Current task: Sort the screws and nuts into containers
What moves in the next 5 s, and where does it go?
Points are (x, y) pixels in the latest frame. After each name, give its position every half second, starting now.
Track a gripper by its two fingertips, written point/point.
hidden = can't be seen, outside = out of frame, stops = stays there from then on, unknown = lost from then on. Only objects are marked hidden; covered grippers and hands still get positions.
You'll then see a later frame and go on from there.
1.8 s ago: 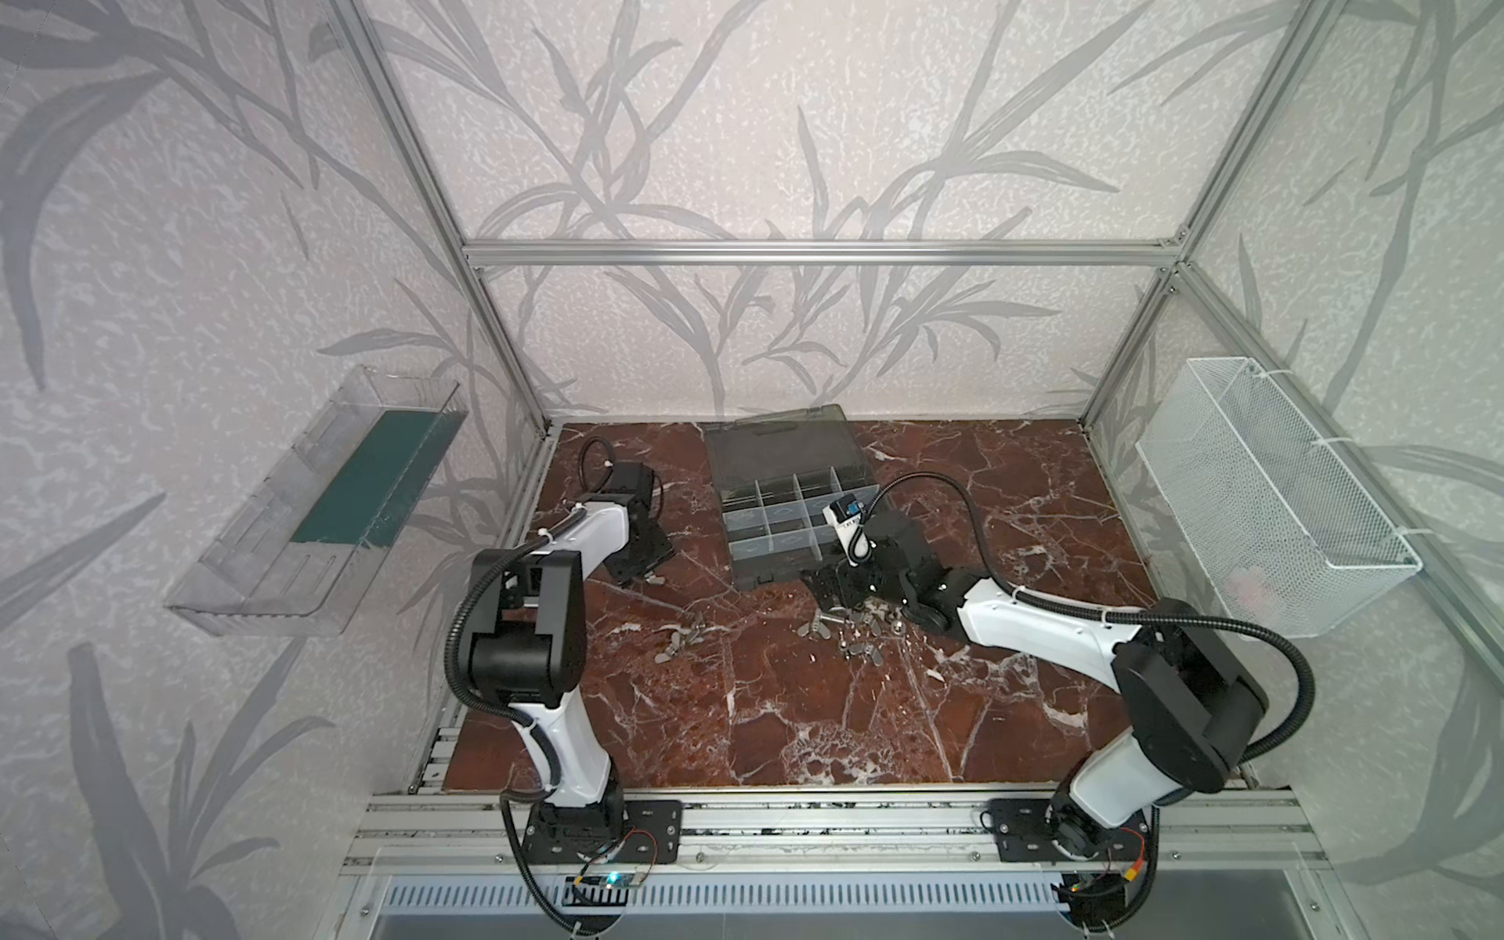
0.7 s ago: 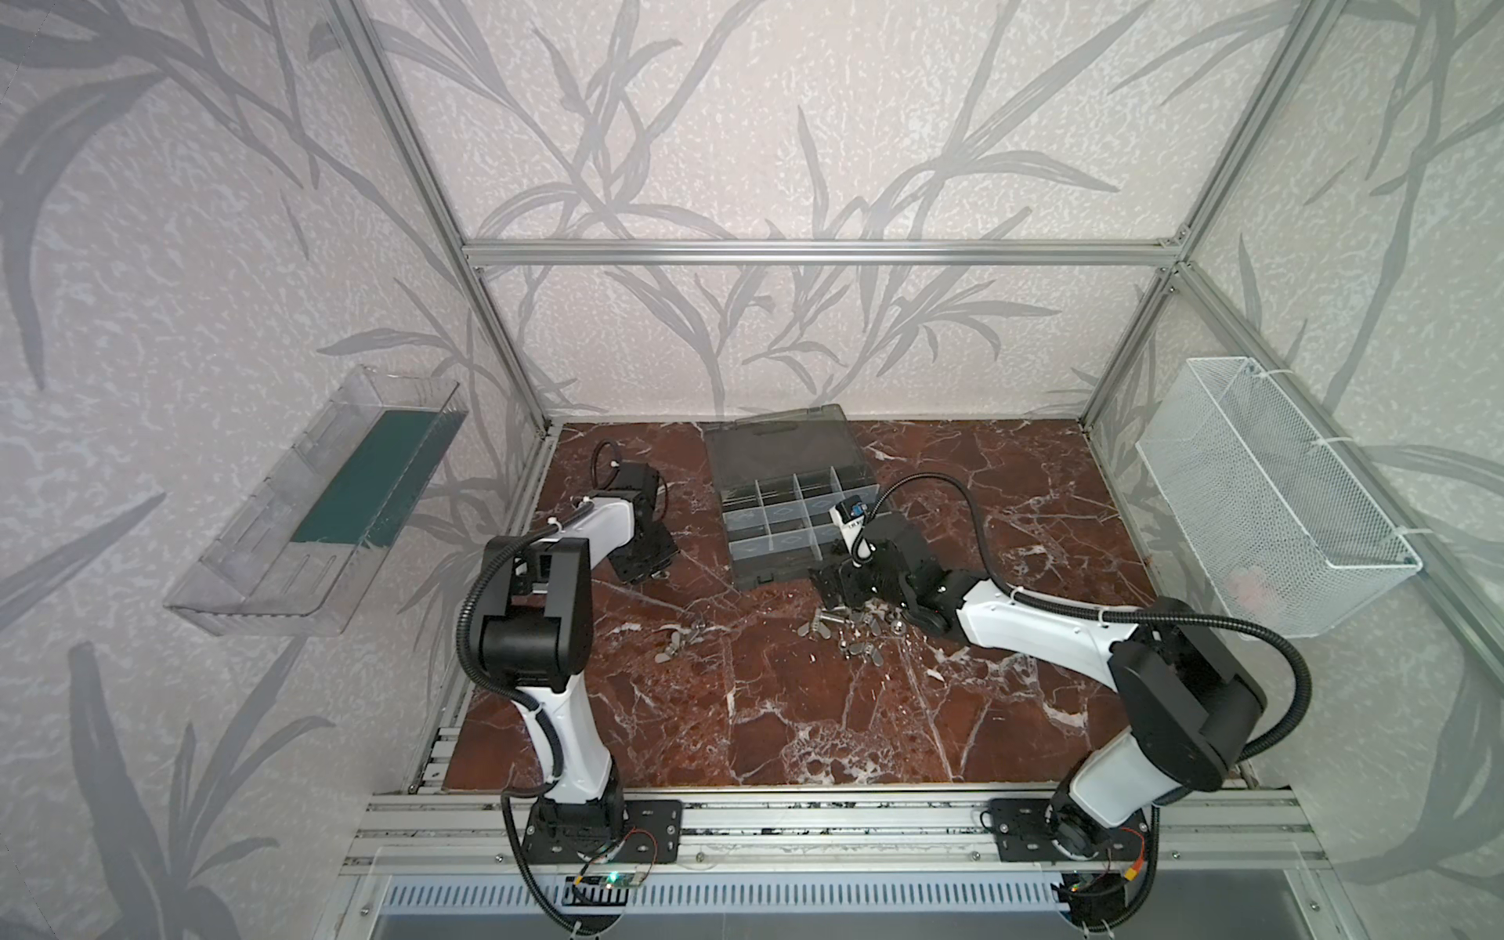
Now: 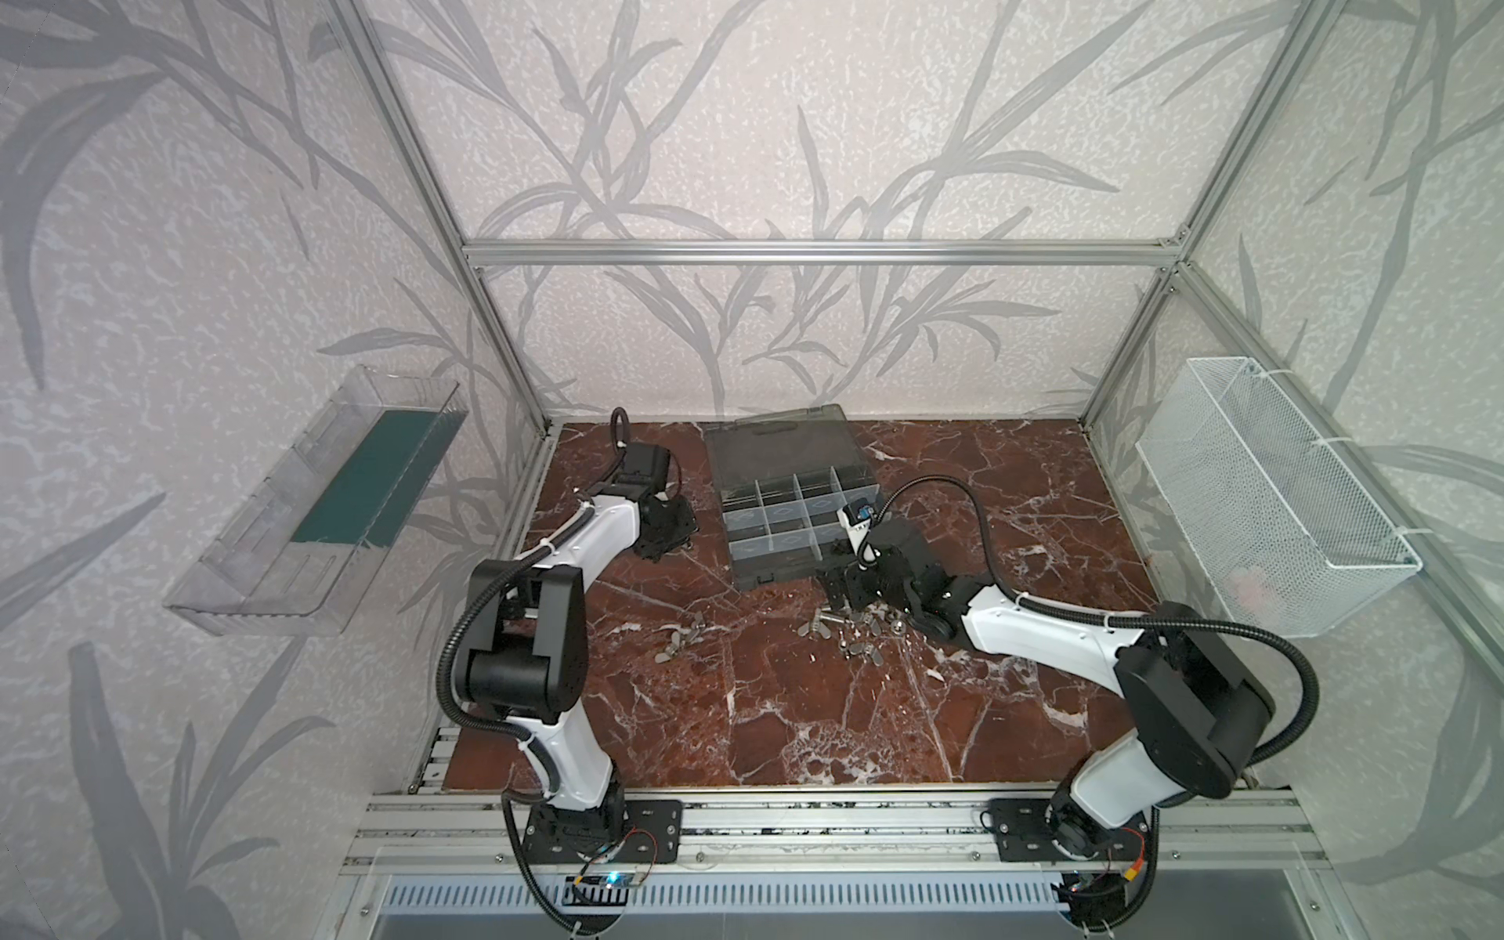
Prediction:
robot's left gripper: (684, 537)/(688, 535) (748, 489)/(752, 489) (750, 514)/(755, 514) (752, 528)/(757, 528) (750, 532)/(759, 532) (748, 524)/(761, 524) (717, 489)/(749, 488) (683, 585)/(733, 580) (670, 640)/(720, 629) stops

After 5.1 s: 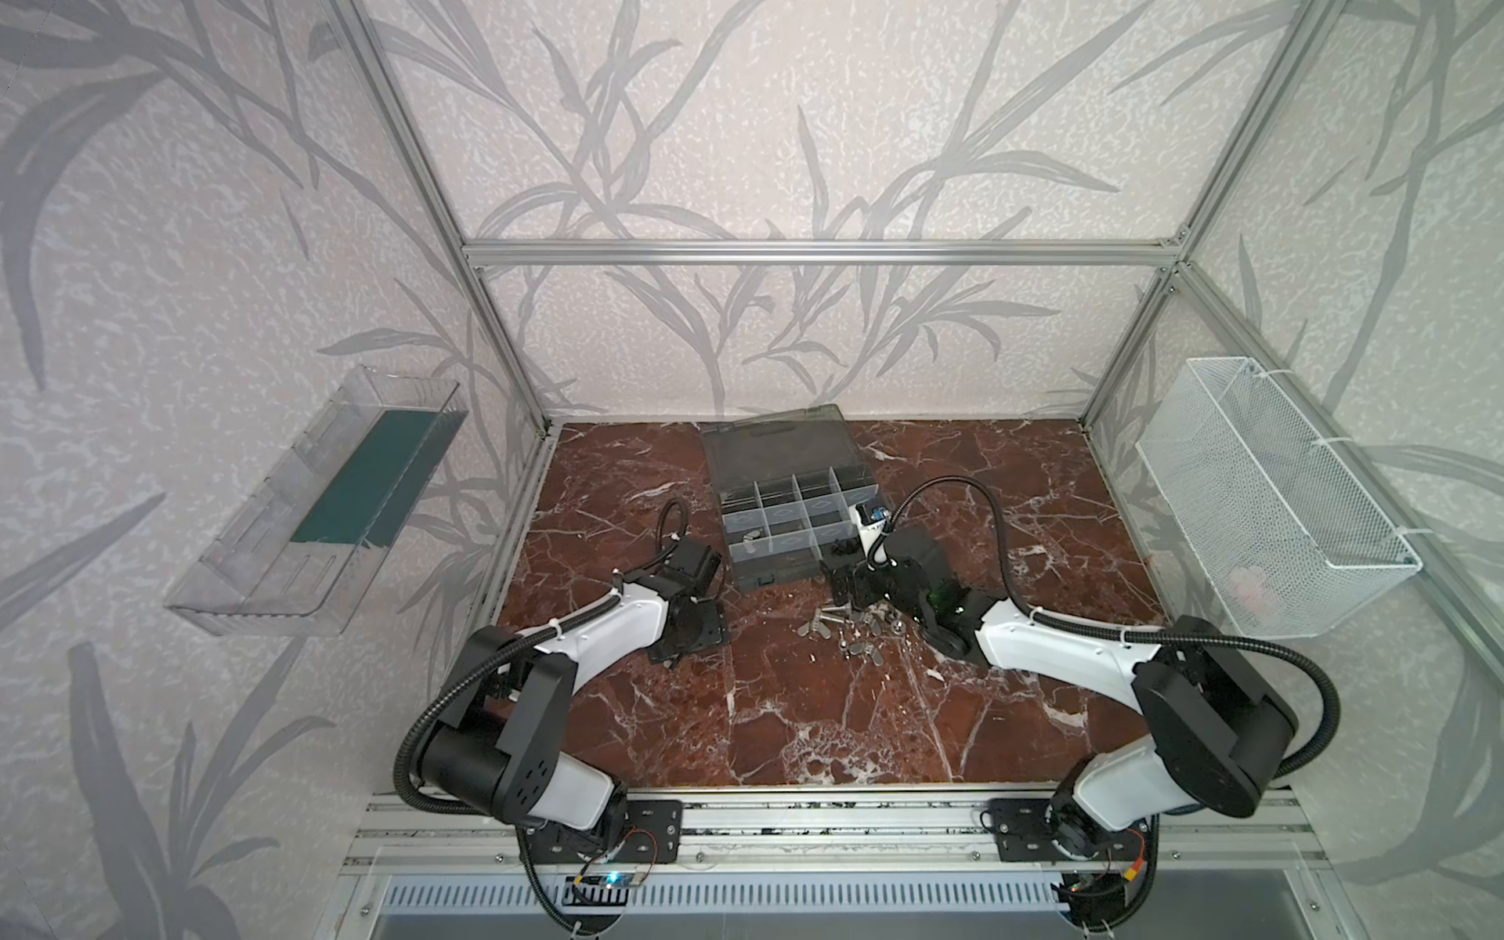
robot's left gripper: (677, 648)/(721, 636) (688, 643)/(723, 632) (697, 637)/(718, 630) (702, 634)/(716, 629) (713, 623)/(727, 619) (730, 616)/(745, 612) (727, 625)/(743, 621) (726, 625)/(738, 622) (720, 625)/(729, 622) (710, 621)/(716, 619) (722, 558)/(729, 556)

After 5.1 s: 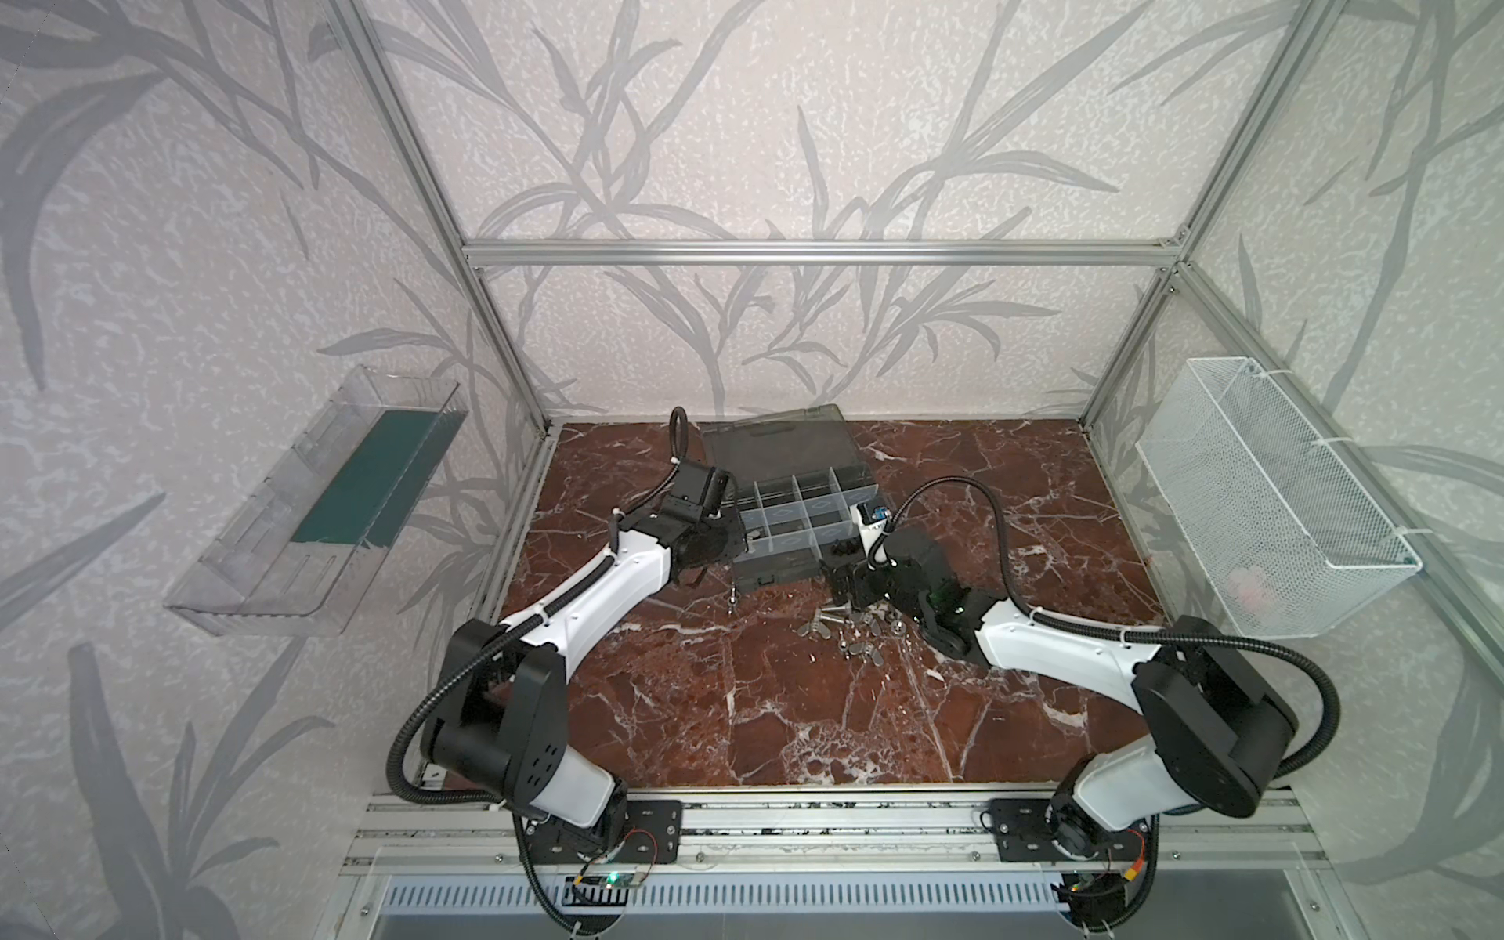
robot's left gripper: (728, 540)/(735, 538) (751, 524)/(758, 522) (760, 530)/(768, 528) (757, 532)/(770, 529) (739, 506)/(764, 503) (714, 584)/(748, 579) (720, 608)/(742, 604) (729, 611)/(741, 609) (731, 610)/(732, 610) (726, 602)/(726, 602) (740, 528)/(740, 528)
robot's right gripper: (822, 563)/(870, 542) (822, 562)/(871, 541) (823, 561)/(872, 541) (823, 561)/(872, 541) (822, 562)/(871, 541) (814, 568)/(861, 545) (801, 580)/(846, 552) stops

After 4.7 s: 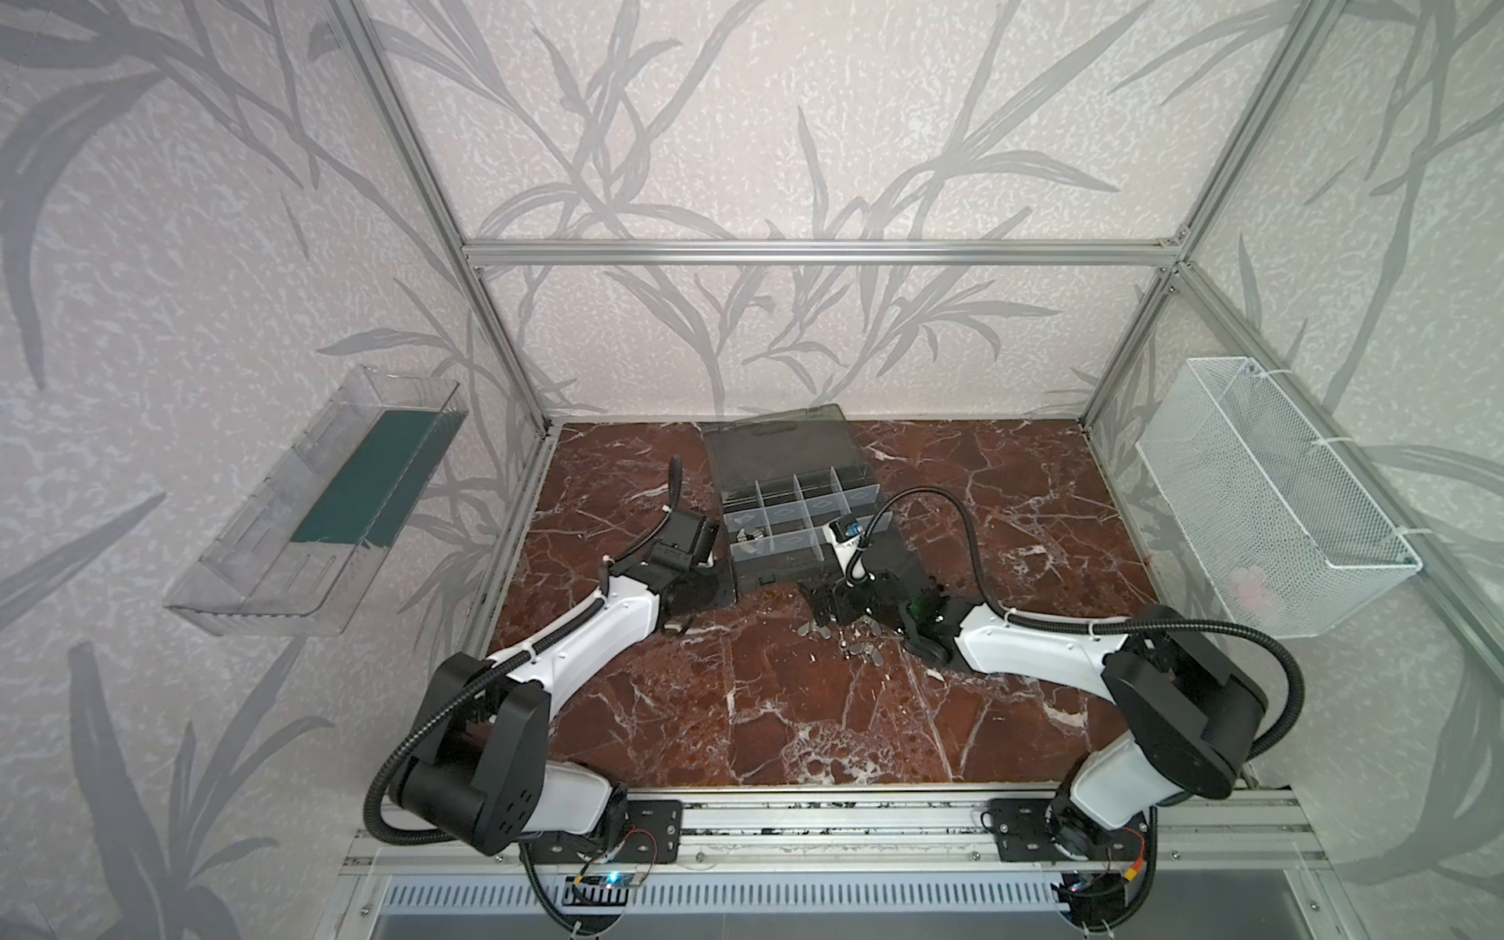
robot's left gripper: (726, 587)/(726, 587) (755, 506)/(755, 506) (762, 530)/(762, 530) (753, 527)/(753, 527) (755, 536)/(762, 533) (748, 526)/(771, 520) (762, 525)/(803, 522) (796, 596)/(832, 600) (805, 625)/(834, 631) (794, 627)/(821, 634) (792, 624)/(818, 632)
robot's right gripper: (800, 584)/(846, 558) (801, 580)/(847, 554) (801, 578)/(848, 552) (801, 578)/(847, 553) (801, 579)/(847, 554) (801, 579)/(847, 554) (821, 568)/(871, 547) (886, 548)/(938, 548) stops

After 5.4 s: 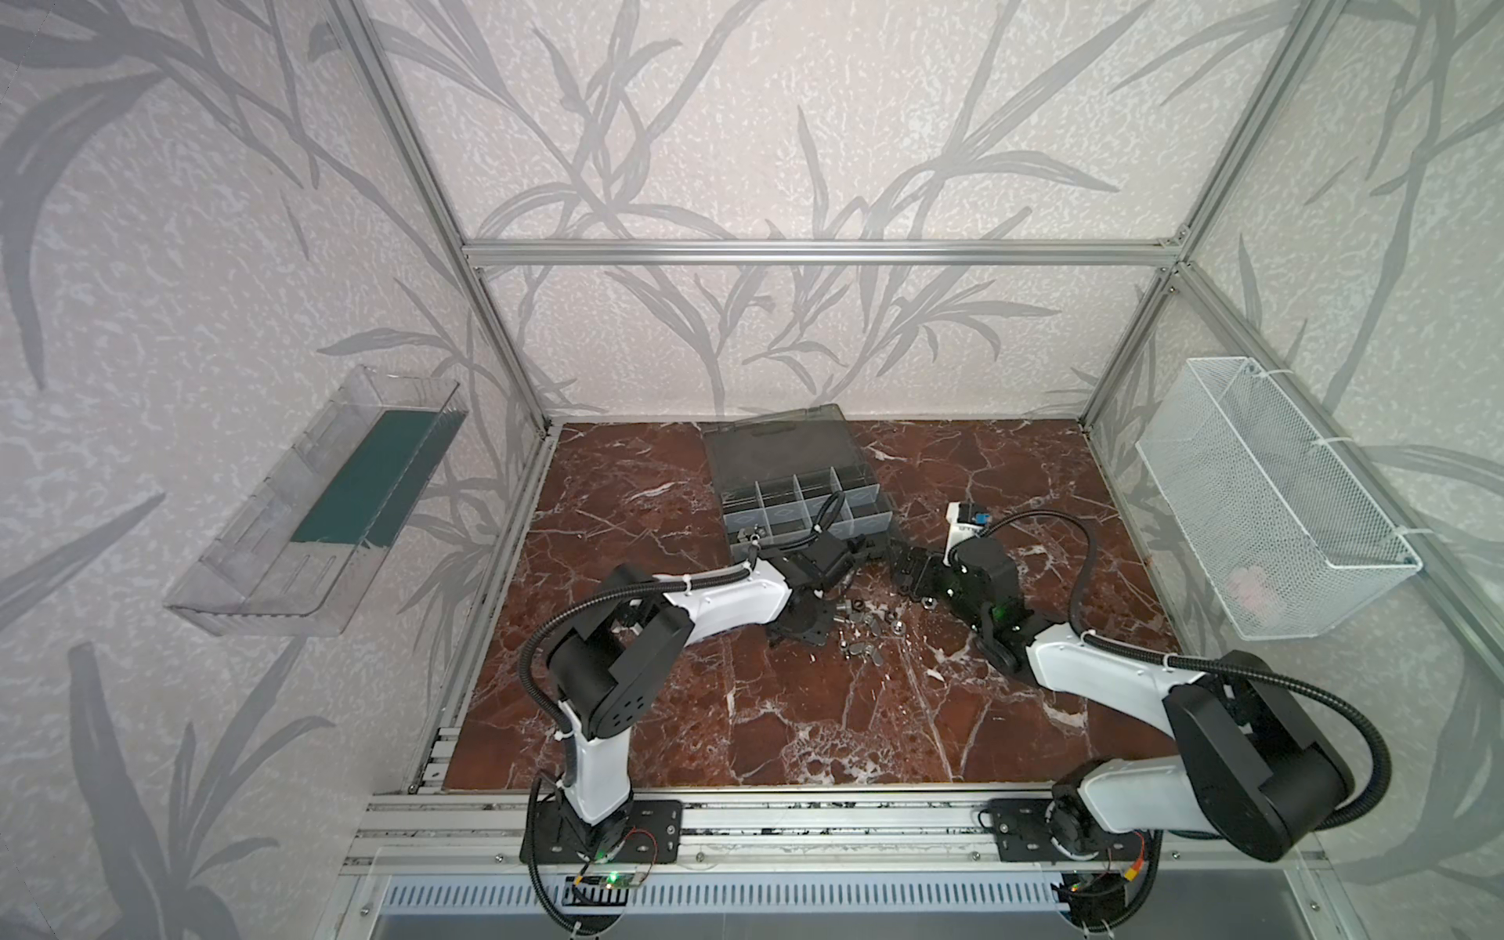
robot's left gripper: (800, 627)/(816, 632) (808, 626)/(814, 628) (797, 584)/(802, 585) (752, 506)/(758, 505) (749, 516)/(754, 515) (746, 531)/(753, 529) (737, 535)/(753, 532) (729, 510)/(771, 507) (757, 530)/(804, 529) (796, 621)/(837, 624) (828, 643)/(862, 648)
robot's right gripper: (892, 543)/(937, 551) (891, 542)/(936, 551) (875, 549)/(918, 553) (823, 566)/(864, 549) (810, 572)/(851, 549) (810, 575)/(851, 552) (811, 576)/(852, 554) (815, 575)/(859, 554) (842, 549)/(891, 536) (889, 544)/(937, 549) (895, 541)/(943, 549)

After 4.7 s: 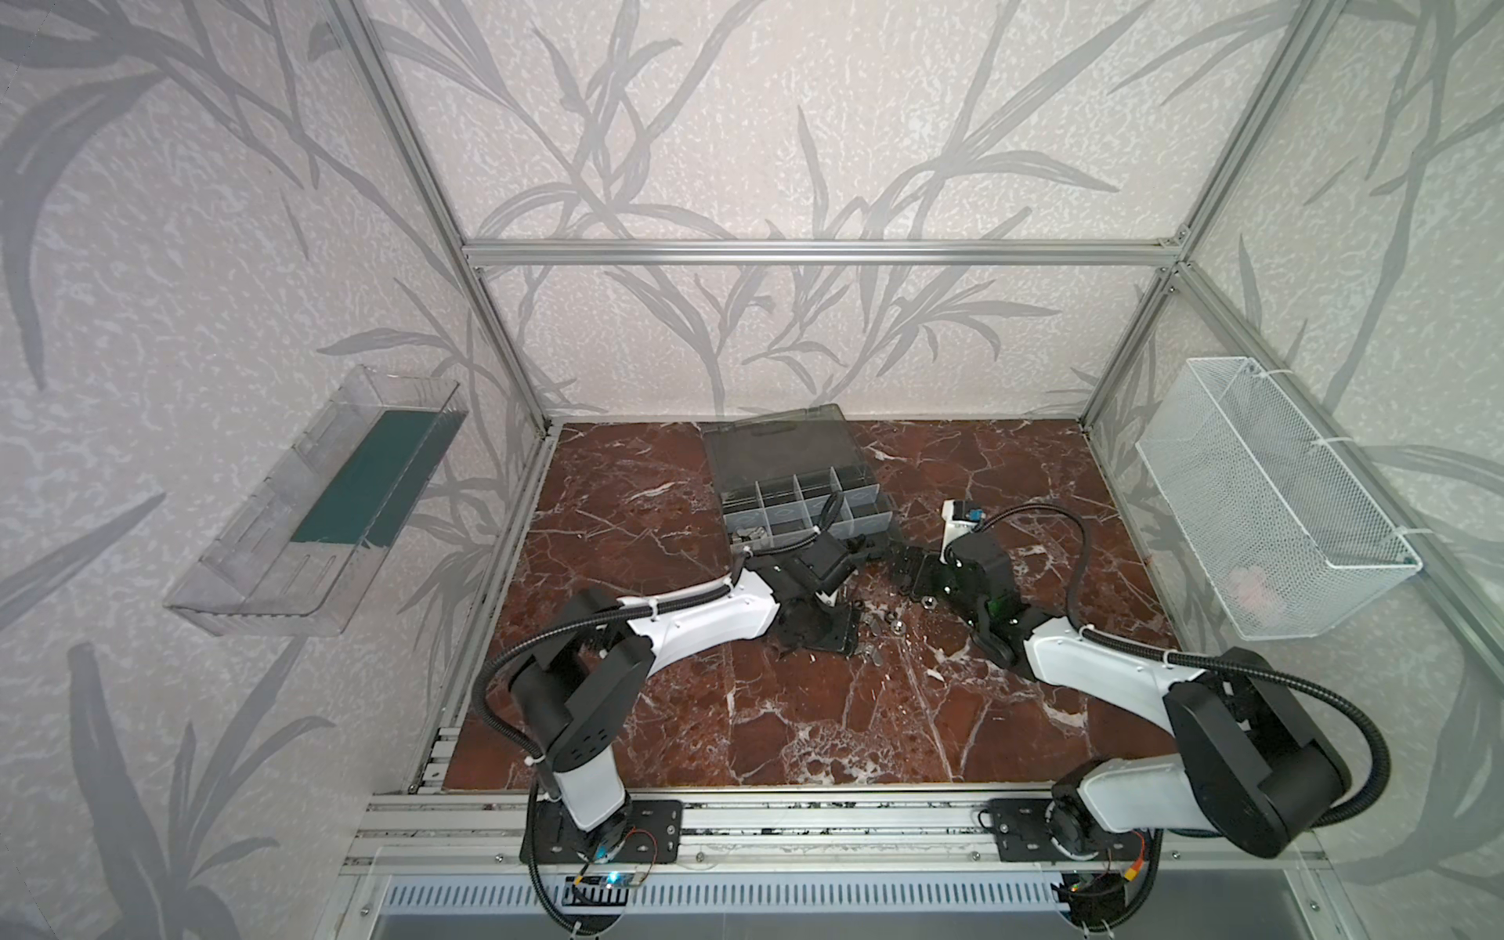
robot's left gripper: (818, 636)/(857, 641) (830, 641)/(859, 645) (821, 639)/(839, 643) (813, 636)/(832, 640) (816, 639)/(828, 641) (807, 631)/(815, 632) (780, 549)/(789, 549) (756, 509)/(763, 509) (762, 523)/(773, 522) (759, 525)/(778, 523) (742, 486)/(791, 477)

